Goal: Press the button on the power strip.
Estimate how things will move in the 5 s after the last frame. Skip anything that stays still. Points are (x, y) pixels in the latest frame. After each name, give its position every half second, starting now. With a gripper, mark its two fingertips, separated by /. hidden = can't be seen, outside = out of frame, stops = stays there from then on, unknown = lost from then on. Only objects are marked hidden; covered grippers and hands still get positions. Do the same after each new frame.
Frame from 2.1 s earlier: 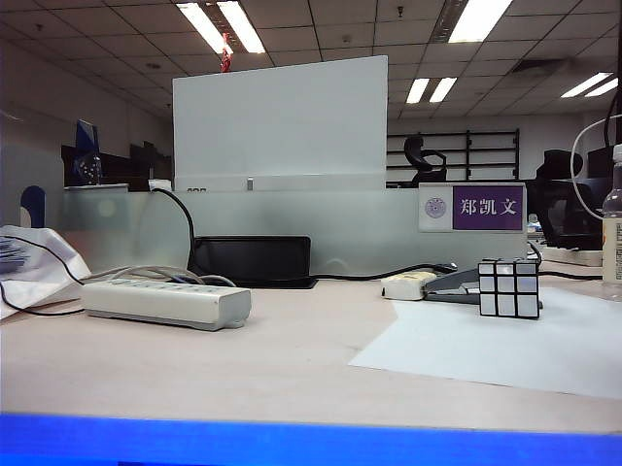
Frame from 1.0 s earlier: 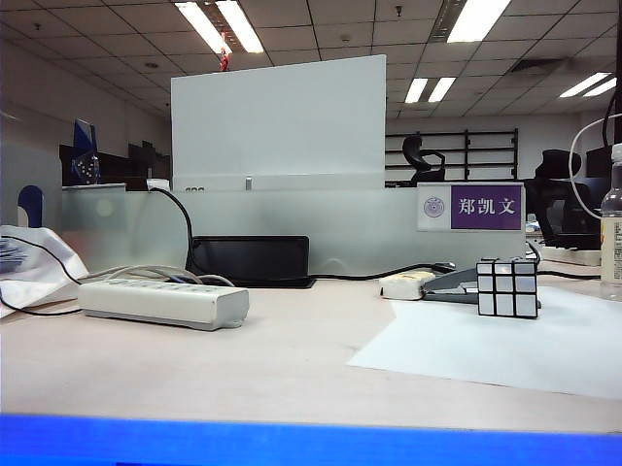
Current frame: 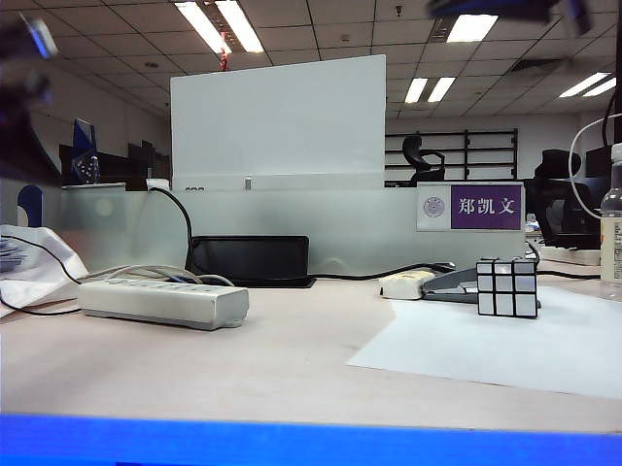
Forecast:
white power strip: (164, 303) (164, 303) (164, 303) (164, 303) (164, 303) (166, 303) (159, 306) (144, 311) (137, 313) (135, 313) (141, 312)
left gripper: (58, 186)/(62, 182) (108, 207)/(111, 202) (118, 243)/(121, 238) (118, 278)/(121, 273) (118, 278)/(122, 273) (125, 281)/(129, 276) (126, 283)/(131, 278) (113, 283)/(118, 278) (106, 278)/(111, 274) (97, 282)/(102, 277) (105, 284)/(111, 280)
right gripper: (431, 16)/(428, 8) (368, 80)/(364, 71) (362, 100)/(359, 91) (362, 104)/(358, 95) (363, 108)/(359, 99) (363, 106)/(359, 97) stops

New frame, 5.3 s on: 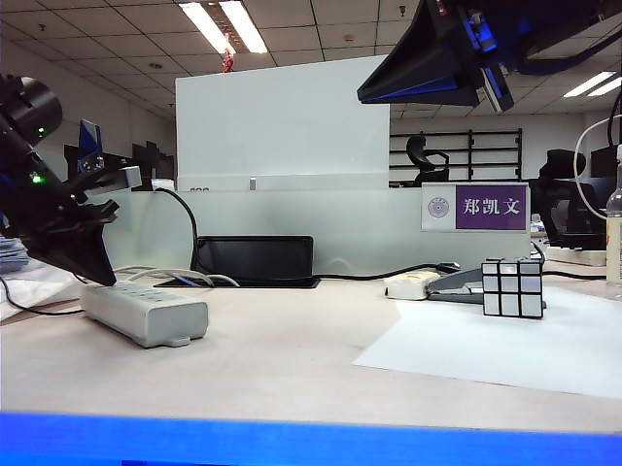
left gripper: (110, 285)/(116, 282) (117, 285)/(122, 281) (107, 285)/(113, 281) (116, 237)/(121, 232) outside outside outside outside outside outside outside

